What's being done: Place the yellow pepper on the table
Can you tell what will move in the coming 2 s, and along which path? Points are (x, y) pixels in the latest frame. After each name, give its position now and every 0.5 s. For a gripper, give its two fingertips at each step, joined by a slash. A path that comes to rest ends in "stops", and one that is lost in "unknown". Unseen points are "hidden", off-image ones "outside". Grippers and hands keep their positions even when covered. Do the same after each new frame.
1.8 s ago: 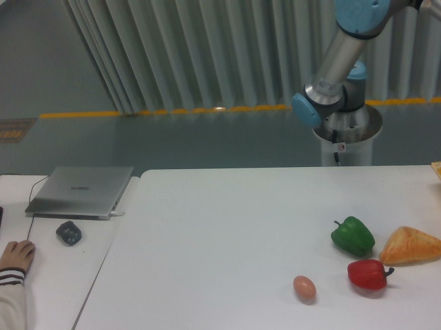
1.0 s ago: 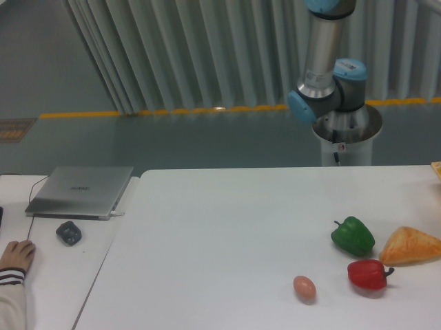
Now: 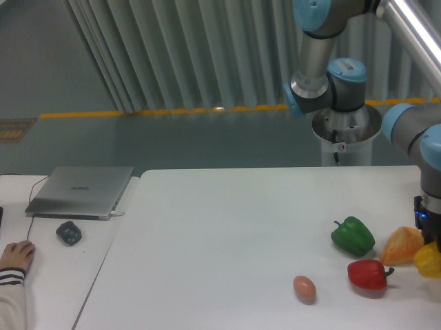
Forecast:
yellow bell pepper: (431, 261) (423, 284) (425, 278) stops
robot gripper: (428, 245)/(440, 261) (412, 255)/(437, 284) (417, 238)/(440, 267) (435, 212)/(440, 235) outside

